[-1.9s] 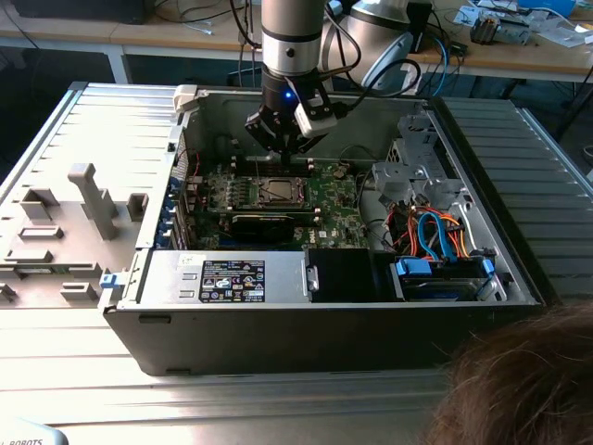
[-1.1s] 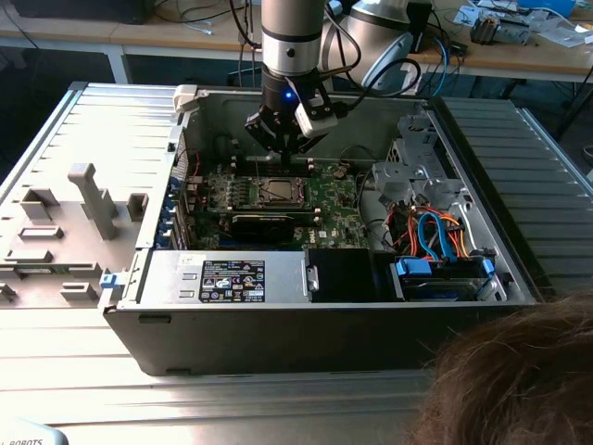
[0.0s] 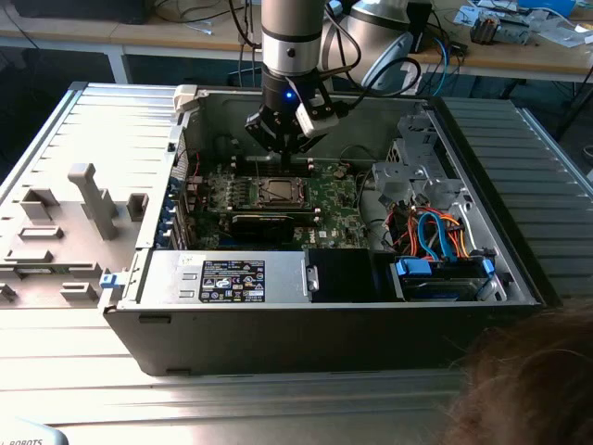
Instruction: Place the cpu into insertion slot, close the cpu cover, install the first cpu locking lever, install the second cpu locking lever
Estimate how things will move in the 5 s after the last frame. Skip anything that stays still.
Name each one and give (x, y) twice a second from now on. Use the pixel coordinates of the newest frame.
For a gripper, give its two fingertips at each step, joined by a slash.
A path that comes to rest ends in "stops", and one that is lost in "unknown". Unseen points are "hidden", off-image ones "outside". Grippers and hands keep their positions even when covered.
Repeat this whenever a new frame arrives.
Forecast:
gripper: (285, 170)/(285, 170) (285, 170)/(285, 170) (285, 170)/(285, 170) (285, 170)/(285, 170) (285, 170)/(285, 170) (284, 169)/(284, 169) (282, 169)/(282, 169) (282, 168)/(282, 168) (282, 167)/(282, 167) (279, 167)/(278, 167) (272, 166)/(272, 166)

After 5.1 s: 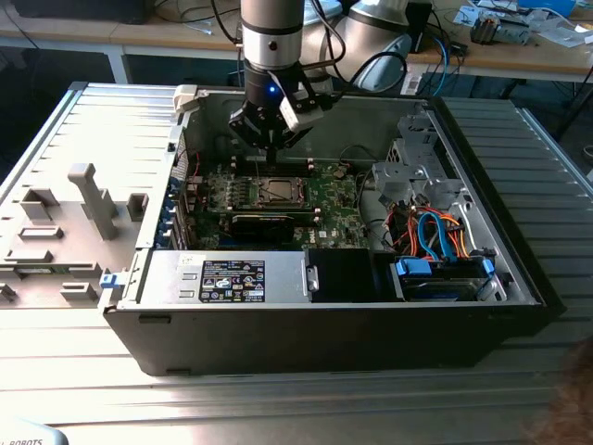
gripper: (272, 166)/(271, 166) (269, 165)/(269, 165) (266, 164)/(265, 164) (263, 163)/(263, 163) (262, 163)/(262, 163) stops

